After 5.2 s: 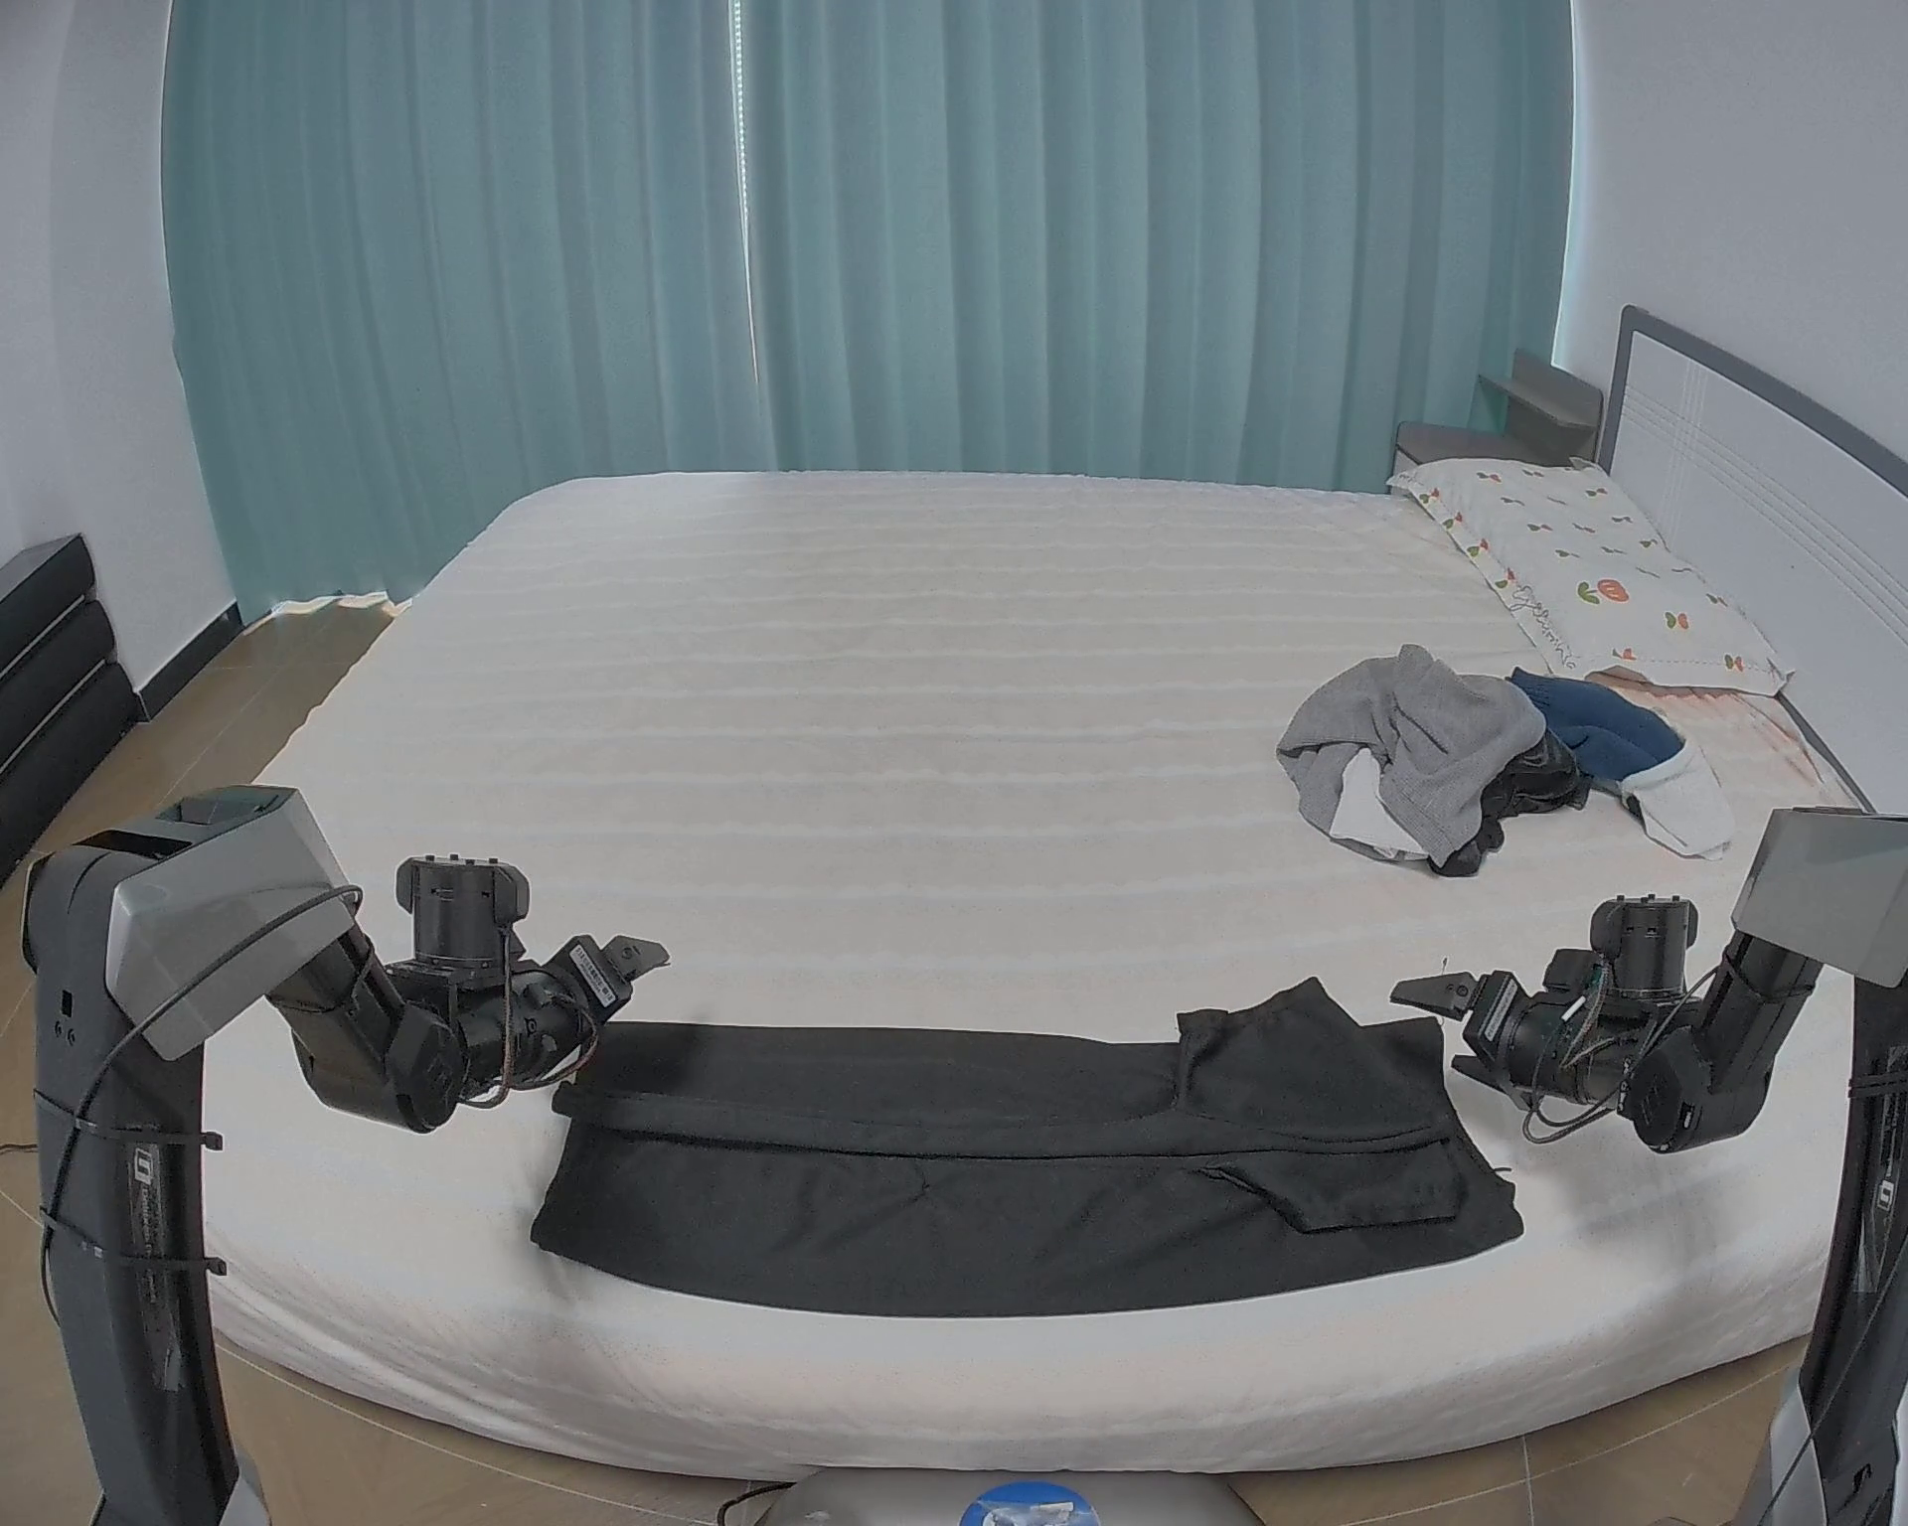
robot's left gripper: [577, 1032]/[660, 960] [574, 1047]/[658, 975] [603, 1021]/[610, 1016] [594, 1024]/[599, 1020] [586, 1033]/[591, 1029] [544, 1072]/[628, 1000] [525, 1074]/[607, 1000] stops
robot's right gripper: [1403, 983]/[1461, 1051] [1392, 994]/[1456, 1061] [1379, 973]/[1444, 1040] [1402, 1000]/[1412, 1010] [1425, 978]/[1429, 983] [1395, 920]/[1461, 987] [1334, 969]/[1408, 1022] [1328, 980]/[1405, 1025] [1364, 1029]/[1376, 1035] [1419, 1041]/[1423, 1044] [1446, 1073]/[1450, 1075]

